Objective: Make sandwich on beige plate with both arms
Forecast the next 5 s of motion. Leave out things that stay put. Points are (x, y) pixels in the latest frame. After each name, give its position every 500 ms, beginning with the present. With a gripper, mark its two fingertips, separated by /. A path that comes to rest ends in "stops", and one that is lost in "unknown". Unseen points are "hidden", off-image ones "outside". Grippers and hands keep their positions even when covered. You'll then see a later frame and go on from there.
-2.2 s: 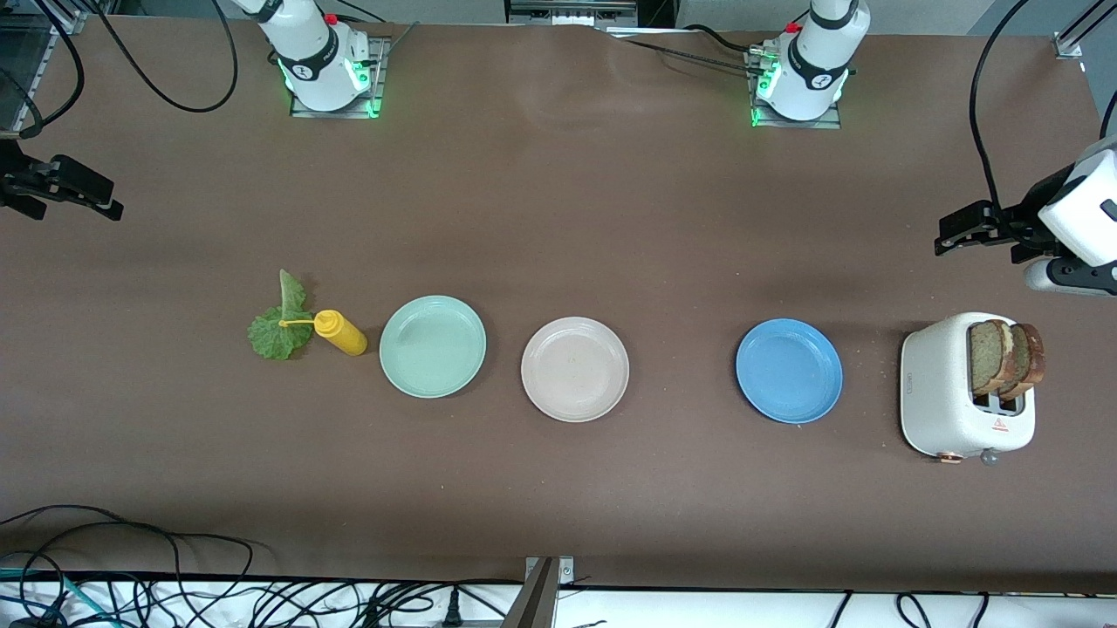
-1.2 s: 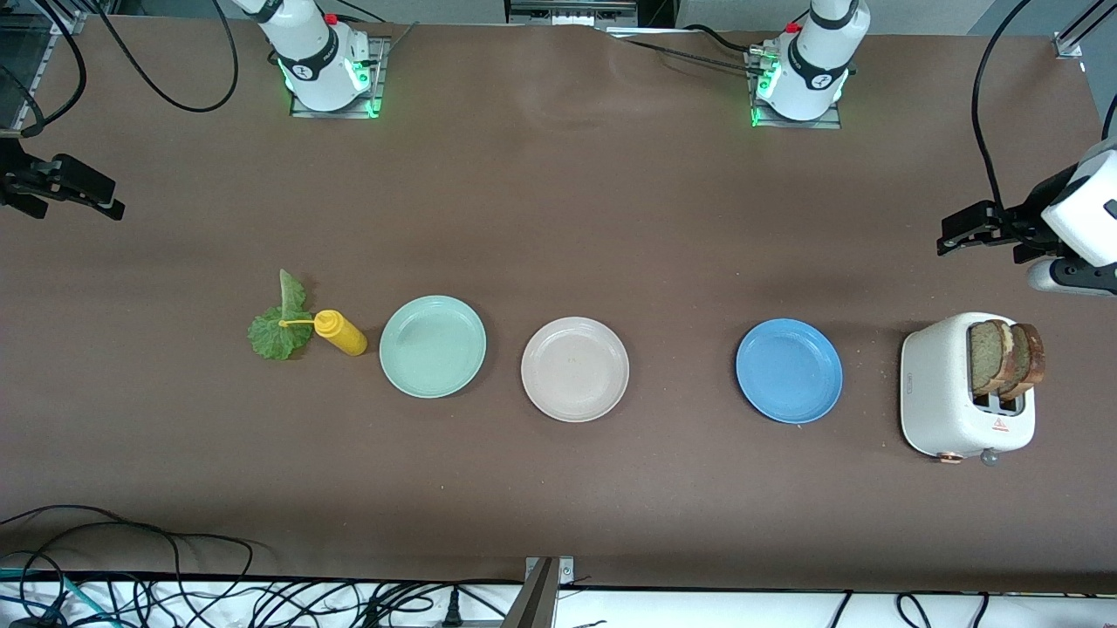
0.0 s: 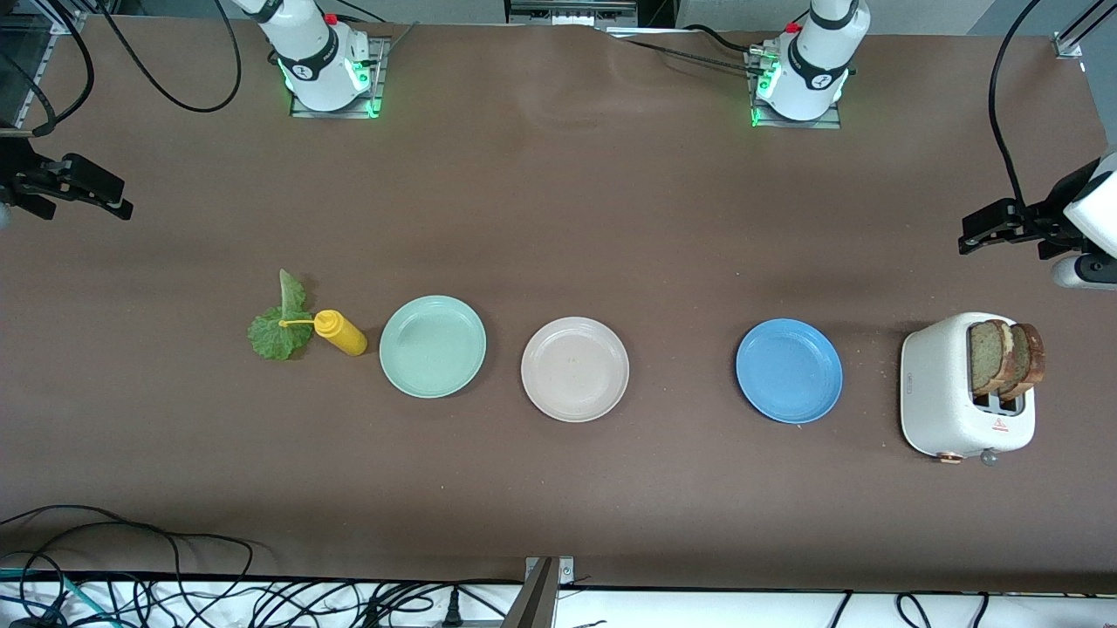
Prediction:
robot's left gripper: (963, 246)/(1037, 251) (963, 246)/(1037, 251) (967, 247)/(1041, 251) (967, 247)/(1041, 251) (968, 247)/(1042, 251) (968, 247)/(1042, 251) (969, 247)/(1042, 250) (963, 247)/(1035, 251) (970, 249)/(1042, 252) (983, 293)/(1053, 298) (990, 323)/(1062, 329)

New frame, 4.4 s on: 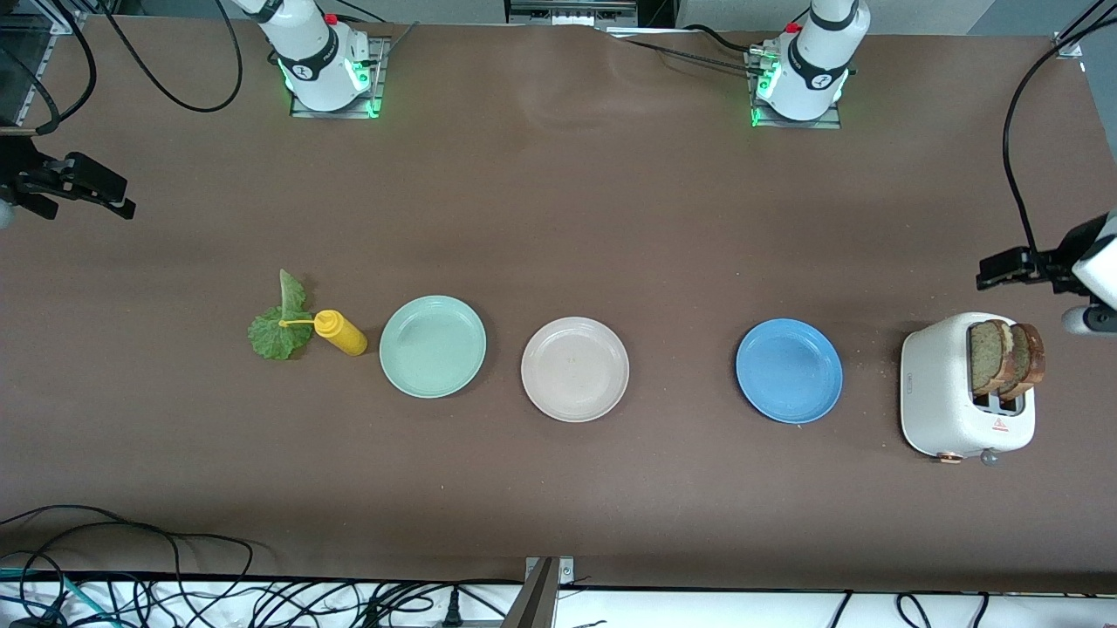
brown bread slice: (991, 358) (991, 358) (991, 358) (991, 358) (991, 358) (992, 358) (996, 360) (1017, 362) (1005, 347) (892, 330) (737, 319)
robot's left gripper: (981, 284)/(1052, 287) (996, 315)/(1069, 321) (974, 338)/(1040, 345) (958, 341)/(1020, 349) (957, 341)/(1016, 349) (967, 342)/(1012, 347) (990, 344)/(998, 345) (1026, 347)/(1034, 348) (1048, 317)/(1055, 318) (892, 306)/(898, 306) (737, 294)/(741, 293)
robot's right gripper: (56, 212)/(128, 212) (56, 212)/(128, 212) (57, 211)/(128, 211) (57, 211)/(128, 211) (57, 211)/(128, 211) (64, 212)/(135, 212) (84, 214)/(156, 210) stops

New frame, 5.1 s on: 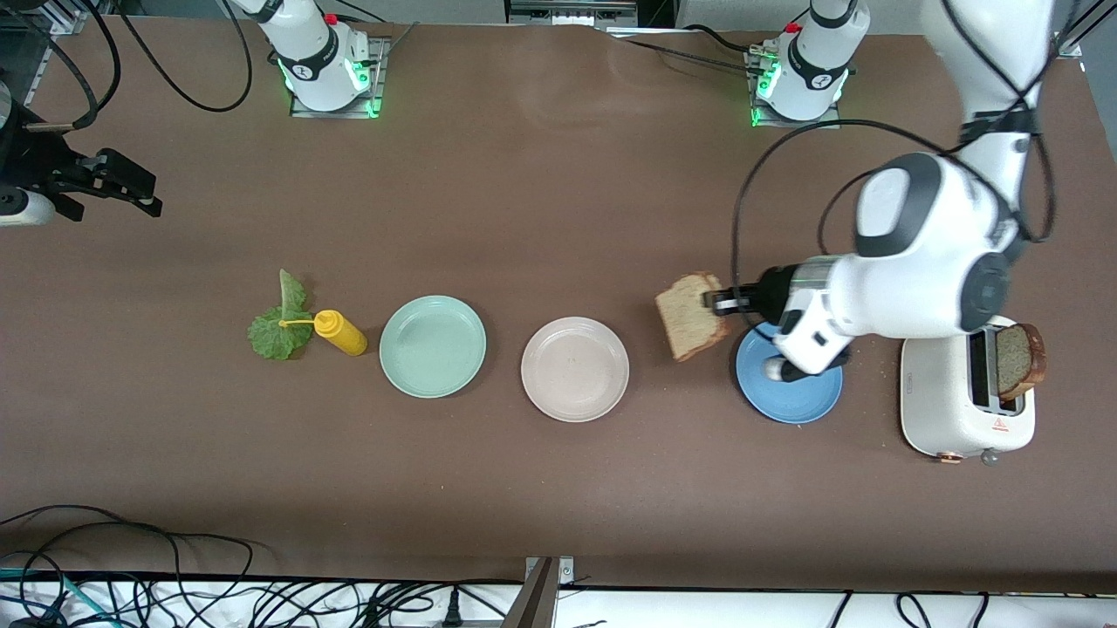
brown bread slice: (691, 316) (647, 332) (603, 347) (566, 362) (568, 363) (568, 363) (574, 366) (584, 370) stops
robot's left gripper: (700, 299)/(705, 298) (608, 326)/(612, 324) (568, 339)/(572, 337) (568, 345)/(571, 343) (572, 348)/(575, 346) (568, 344)/(572, 343) (577, 352)/(597, 344) (587, 340)/(633, 330) (627, 344)/(674, 334) (699, 357)/(752, 346) (779, 355)/(838, 350)
robot's right gripper: (82, 214)/(155, 211) (82, 214)/(154, 211) (82, 214)/(154, 211) (82, 214)/(154, 210) (81, 214)/(153, 211) (81, 214)/(153, 211) (82, 214)/(154, 211) (82, 214)/(154, 211) (82, 215)/(154, 211) (84, 215)/(156, 212) (144, 263)/(206, 260)

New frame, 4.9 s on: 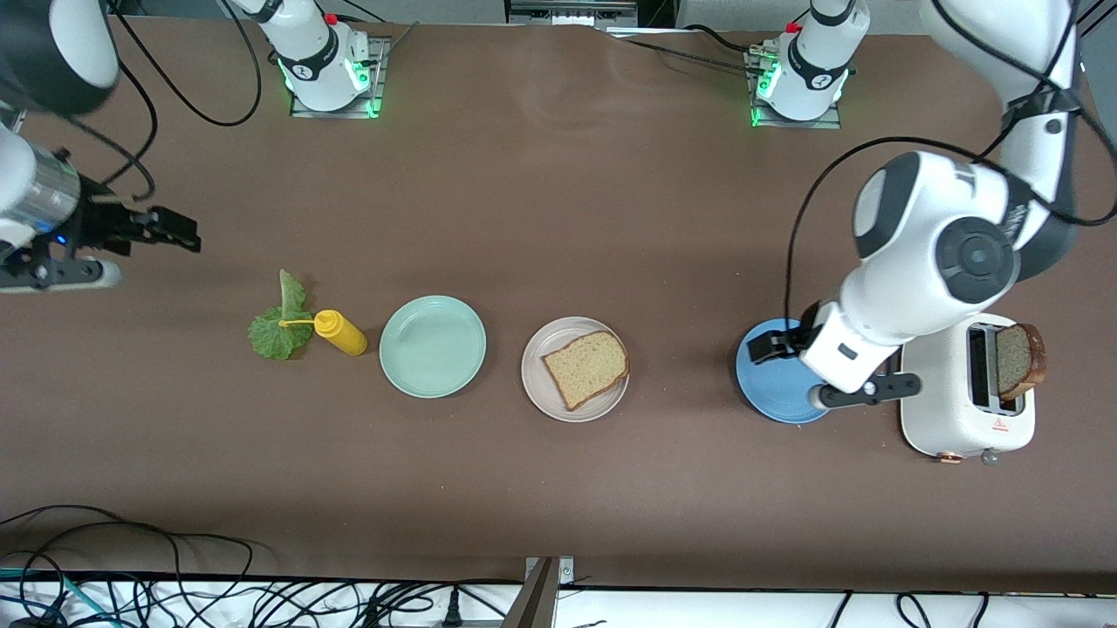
green lettuce leaf: (281, 323) (281, 323) (281, 323) (281, 324) (280, 325) (273, 328) (245, 337) (232, 327) (353, 337) (466, 344) (549, 351)
robot's left gripper: (759, 356)/(816, 349) (814, 343)/(879, 344) (832, 340)/(897, 341) (832, 340)/(898, 341) (832, 340)/(898, 341) (833, 340)/(899, 341) (833, 340)/(899, 341) (835, 340)/(901, 341) (870, 340)/(938, 346) (974, 330)/(1044, 347) (1028, 320)/(1098, 340)
robot's right gripper: (131, 251)/(195, 247) (180, 288)/(237, 286) (241, 290)/(289, 288) (256, 290)/(298, 289) (279, 291)/(288, 290) (281, 294)/(283, 293) (247, 299)/(249, 298) (216, 279)/(218, 279) (361, 290)/(363, 290) (494, 307)/(495, 308) (586, 330)/(587, 332)

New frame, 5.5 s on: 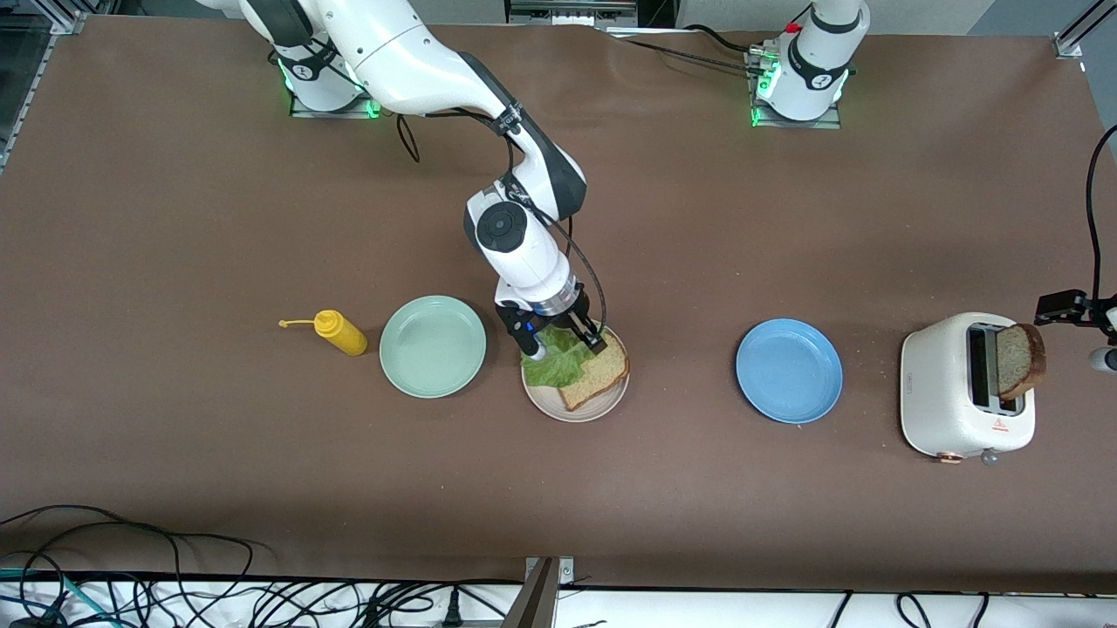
brown bread slice: (1021, 359) (1021, 359) (1021, 359) (1024, 361) (1029, 363) (1035, 366) (1042, 370) (1032, 371) (925, 360) (733, 335) (602, 352)
robot's left gripper: (1041, 319)/(1110, 337) (1032, 321)/(1098, 339) (1015, 343)/(1079, 362) (1007, 351)/(1050, 364) (1032, 356)/(1041, 358) (1054, 361)/(1062, 363) (1068, 359)/(1075, 361) (1060, 356)/(1067, 358) (951, 346)/(957, 347) (732, 316)/(737, 316) (601, 336)/(605, 335)
robot's right gripper: (585, 332)/(599, 350) (569, 323)/(595, 357) (503, 307)/(539, 342) (398, 302)/(448, 326) (273, 297)/(332, 303) (217, 297)/(270, 289) (199, 298)/(247, 285) (197, 298)/(244, 282) (210, 299)/(252, 279) (241, 302)/(276, 275) (249, 308)/(274, 273)

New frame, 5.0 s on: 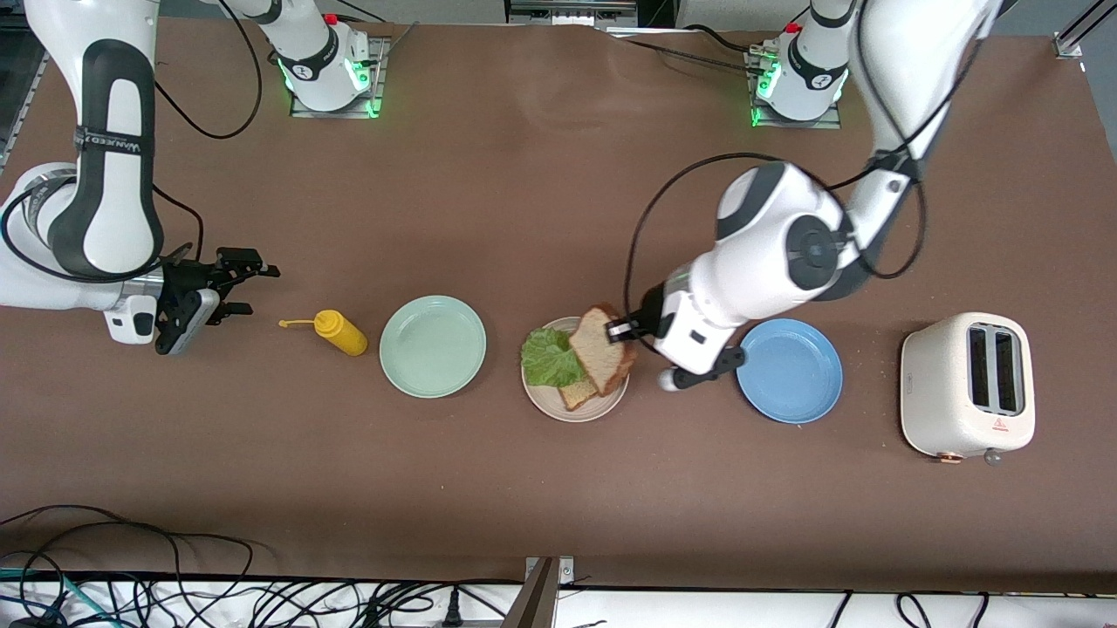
brown bread slice: (602, 351) (603, 362) (605, 374) (645, 374) (757, 348) (854, 324) (897, 319) (916, 311) (939, 301) (937, 284) (939, 281)
yellow mustard bottle: (339, 331) (339, 331) (339, 331) (339, 331) (339, 331) (339, 331) (339, 331) (339, 344) (356, 365) (382, 378) (422, 373)
robot's left gripper: (608, 336)/(613, 334) (566, 344)/(570, 343) (566, 346)/(570, 345) (653, 366)/(658, 364) (785, 326)/(791, 326) (865, 302)/(872, 302) (902, 297)/(909, 297) (930, 294)/(937, 294) (963, 283)/(970, 282) (951, 267)/(958, 267) (953, 264)/(960, 263)
robot's right gripper: (249, 307)/(275, 273) (256, 309)/(277, 272) (265, 322)/(279, 276) (297, 346)/(306, 298) (313, 342)/(319, 296) (327, 351)/(334, 303) (348, 352)/(354, 309) (352, 354)/(354, 336) (372, 370)/(374, 361) (395, 376)/(397, 370) (448, 362)/(450, 357)

